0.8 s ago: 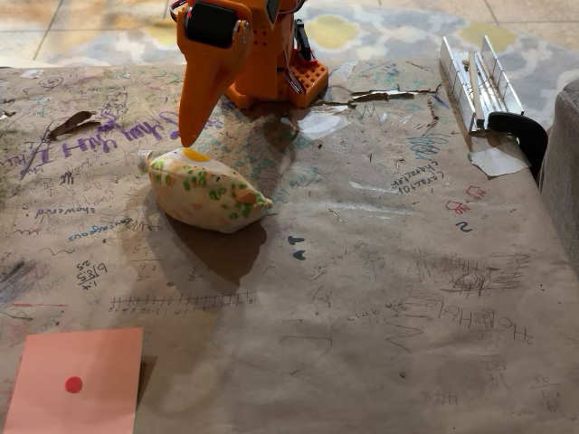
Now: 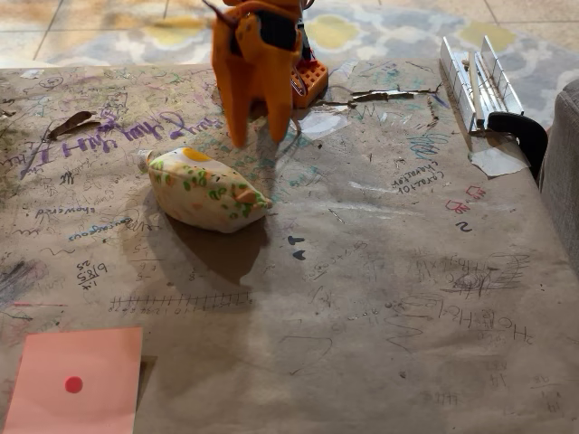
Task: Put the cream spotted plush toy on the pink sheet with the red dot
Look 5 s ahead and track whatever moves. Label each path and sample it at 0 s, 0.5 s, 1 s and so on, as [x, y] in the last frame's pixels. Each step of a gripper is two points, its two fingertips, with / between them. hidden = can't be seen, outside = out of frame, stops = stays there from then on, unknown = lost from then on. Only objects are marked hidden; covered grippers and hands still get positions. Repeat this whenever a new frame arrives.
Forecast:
cream spotted plush toy: [205, 191] [205, 191] [206, 193] [159, 218] hidden hidden hidden hidden hidden hidden hidden
gripper: [243, 157]/[263, 150] [146, 138]/[195, 155] [170, 183]/[220, 196] [136, 225]/[142, 227] outside outside outside outside outside outside outside

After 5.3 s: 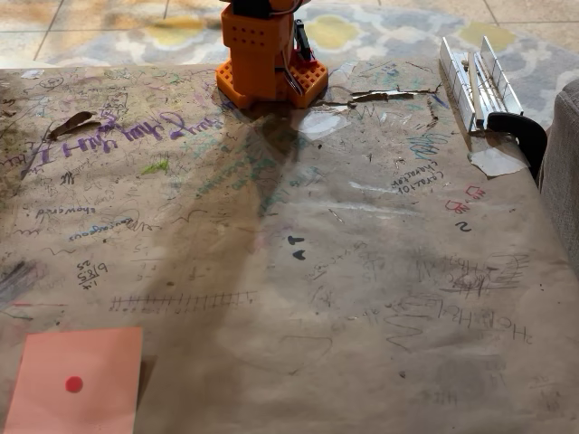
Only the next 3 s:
cream spotted plush toy: hidden [122, 382] [135, 383] stops
gripper: outside outside outside [164, 119]/[164, 119] [179, 143]/[179, 143] stops

